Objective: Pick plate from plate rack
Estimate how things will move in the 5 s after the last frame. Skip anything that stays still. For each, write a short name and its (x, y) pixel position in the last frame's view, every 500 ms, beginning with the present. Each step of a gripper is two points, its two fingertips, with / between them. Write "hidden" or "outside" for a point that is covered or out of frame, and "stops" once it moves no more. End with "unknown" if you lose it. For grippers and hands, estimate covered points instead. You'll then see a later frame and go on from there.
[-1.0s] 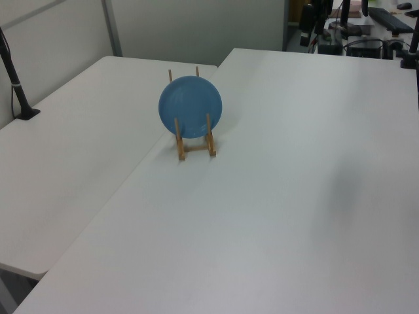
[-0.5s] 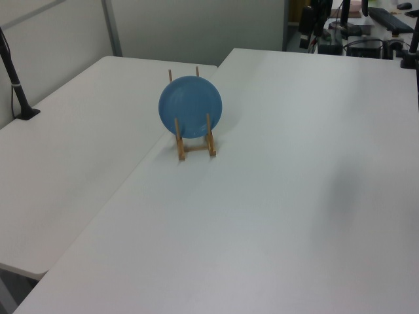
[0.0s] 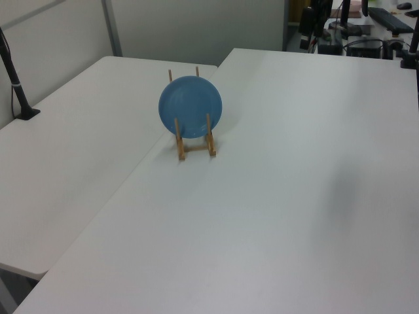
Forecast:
blue plate: (191, 107) (191, 107) (191, 107) (191, 107) (191, 107) (191, 107) (191, 107) (191, 107) (191, 107) (190, 105) (187, 95)
gripper: (317, 37)/(304, 49) (318, 38)/(306, 50) (318, 38)/(306, 50) (310, 49)/(299, 62) (271, 55)/(261, 68) (236, 62)/(228, 77) (222, 72)/(211, 88) (223, 76)/(209, 91) (221, 85)/(210, 98) (213, 89)/(211, 92) (211, 86)/(210, 87)

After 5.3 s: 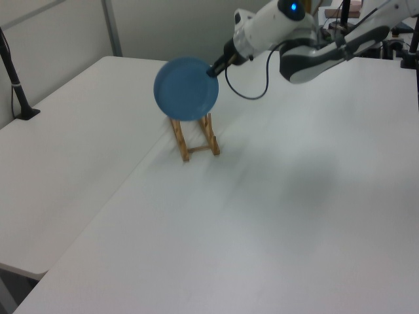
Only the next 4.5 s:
blue plate: (186, 89) (201, 67) (252, 76) (304, 103) (317, 137) (311, 157) (310, 161) stops
gripper: (210, 74)/(209, 75) (223, 47)/(222, 48) (272, 56)/(271, 57) (309, 84)/(309, 84) (316, 118)/(317, 118) (311, 137)/(311, 138) (306, 132)/(307, 136) (303, 78)/(290, 81) (332, 35)/(318, 41) (325, 30)/(310, 41)

